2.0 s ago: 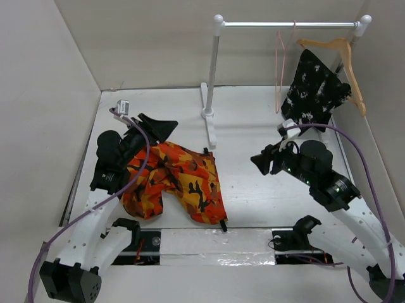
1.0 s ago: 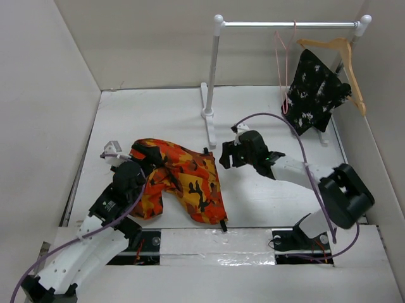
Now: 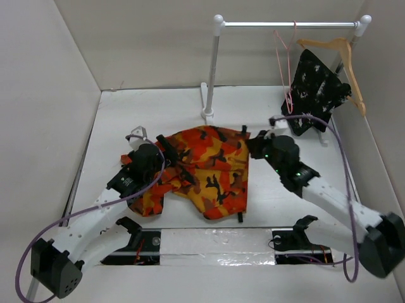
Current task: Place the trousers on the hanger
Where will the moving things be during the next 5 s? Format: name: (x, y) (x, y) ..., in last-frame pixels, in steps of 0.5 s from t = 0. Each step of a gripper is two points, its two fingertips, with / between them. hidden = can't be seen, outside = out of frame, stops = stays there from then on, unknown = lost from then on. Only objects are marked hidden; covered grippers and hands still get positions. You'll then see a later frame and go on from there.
orange camouflage trousers: (195, 172) (220, 172) (227, 174) (227, 174) (224, 174) (220, 174) (220, 174) (218, 174) (185, 174) (176, 166) (218, 158)
robot's left gripper: (155, 159)/(175, 149) (156, 163)/(176, 152) (156, 183)/(177, 172) (155, 195)/(178, 184) (153, 162)/(155, 161) (152, 172)/(154, 170) (146, 191)/(161, 173) (142, 166)/(143, 164) (79, 112)/(80, 111) (136, 75)/(138, 74) (150, 119)/(167, 111)
robot's right gripper: (246, 140)/(246, 140) (286, 153)/(286, 153) (293, 153)/(293, 153) (290, 152)/(290, 152) (280, 154)/(280, 154) (274, 150)/(274, 150) (272, 151)/(272, 151) (267, 152)/(267, 152) (260, 163)/(260, 163) (273, 159)/(273, 159) (291, 147)/(291, 147)

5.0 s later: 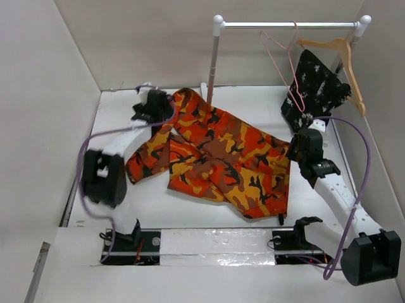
orange camouflage trousers: (218, 158) (217, 156) (217, 156) (237, 157) (238, 165) (225, 167) (222, 167) (222, 166) (223, 158) (214, 157) (216, 168)
robot's left gripper: (150, 119)/(167, 111) (142, 178)/(156, 165) (144, 170)/(145, 168) (108, 145)/(108, 143) (86, 168)/(94, 151) (127, 154)/(139, 140) (128, 160)/(139, 148) (132, 149)/(133, 148) (88, 97)/(89, 95) (63, 84)/(64, 82) (96, 110)/(96, 109)
robot's right gripper: (291, 147)/(291, 147) (286, 141)/(286, 141) (288, 140)/(288, 140) (326, 140)/(326, 140) (342, 137)/(342, 137) (333, 129)/(333, 129) (329, 131)/(329, 131) (329, 131)/(329, 131) (332, 132)/(332, 132) (360, 127)/(360, 127) (345, 140)/(345, 140)

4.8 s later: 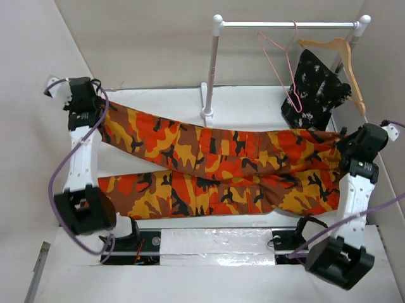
orange camouflage trousers: (215, 169) (217, 166) (218, 167) (218, 168) (218, 168) (218, 168) (224, 162) (225, 160) stops
robot's left gripper: (86, 102)/(87, 101) (95, 100)/(96, 98) (94, 113)/(100, 103) (97, 117)/(103, 106) (126, 112)/(132, 108) (128, 127)/(136, 123) (126, 131)/(141, 122) (118, 153)/(126, 140) (98, 178)/(103, 164) (101, 186)/(105, 173) (103, 163)/(103, 162)
robot's right gripper: (345, 139)/(345, 139) (343, 135)/(343, 135) (337, 120)/(343, 130) (297, 129)/(297, 129) (193, 183)/(197, 180) (158, 187)/(161, 184) (168, 160)/(171, 159) (166, 173)/(171, 169) (214, 182)/(214, 182) (229, 174)/(229, 174) (249, 164)/(257, 164)

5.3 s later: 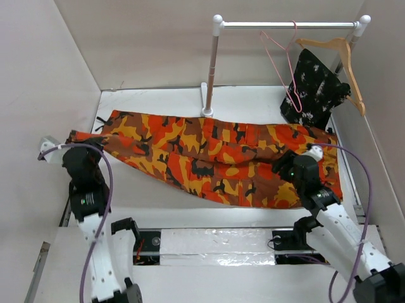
orange camouflage trousers: (229, 159) (226, 159) (220, 157) (214, 154) (212, 154) (213, 154) (217, 162) (221, 160) (225, 152) (228, 147) (228, 145)
robot's left gripper: (91, 140)/(91, 138) (109, 141)/(111, 139) (119, 145)/(121, 145) (121, 147)/(122, 146) (124, 148)/(125, 147) (116, 148)/(118, 148) (73, 141)/(75, 139) (86, 148)/(87, 147) (97, 142)/(98, 140) (97, 126)/(98, 125) (96, 126)/(97, 125)
robot's right gripper: (273, 161)/(284, 167) (315, 176)/(315, 177) (302, 165)/(303, 168) (302, 152)/(309, 162) (310, 177)/(314, 189) (320, 178)/(320, 178) (351, 170)/(351, 170) (346, 169)/(346, 169) (347, 145)/(347, 145) (344, 135)/(344, 135) (341, 129)/(341, 129)

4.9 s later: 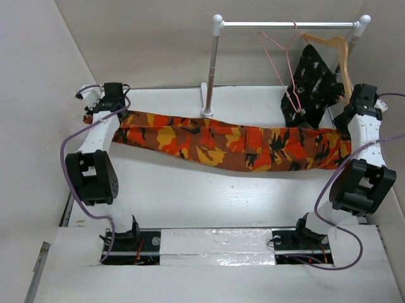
orange camouflage trousers: (228, 145) (227, 145) (228, 142) (229, 141) (229, 143) (229, 143) (229, 144) (228, 148) (228, 150) (231, 167) (231, 168)
robot's left gripper: (97, 123)/(98, 122) (89, 136)/(90, 135) (101, 118)/(102, 117) (102, 114)/(112, 107) (105, 142)/(118, 131) (119, 152)/(130, 143) (126, 144)/(127, 143) (121, 154)/(122, 153) (114, 155)/(115, 154) (96, 169)/(104, 160) (102, 163)/(110, 154)
robot's right gripper: (341, 129)/(341, 129) (338, 128)/(338, 128) (337, 126)/(337, 126) (334, 118)/(337, 122) (326, 105)/(334, 122) (306, 144)/(308, 147) (304, 164)/(310, 173) (312, 164)/(317, 176) (311, 163)/(311, 163) (324, 178)/(325, 184) (323, 169)/(323, 170)

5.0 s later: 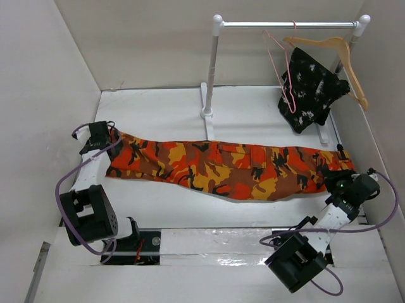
orange camouflage trousers: (231, 168) (231, 168) (231, 168) (230, 168) (229, 168) (229, 168) (225, 168) (206, 167) (198, 165) (227, 156) (221, 164)
robot's left gripper: (102, 163)/(110, 154) (106, 169)/(113, 161) (109, 165)/(110, 164) (100, 161)/(101, 159) (99, 171)/(108, 157) (176, 130)/(177, 129) (204, 161)/(205, 161) (194, 164)/(196, 163) (198, 188)/(199, 188) (238, 189)/(239, 189) (214, 163)/(224, 162)
robot's right gripper: (323, 169)/(323, 170) (308, 164)/(311, 167) (307, 164)/(310, 167) (307, 164)/(310, 167) (309, 162)/(317, 174) (330, 169)/(333, 186) (334, 182)/(334, 182) (289, 156)/(289, 156) (251, 132)/(251, 132) (283, 109)/(283, 109) (255, 104)/(255, 104)

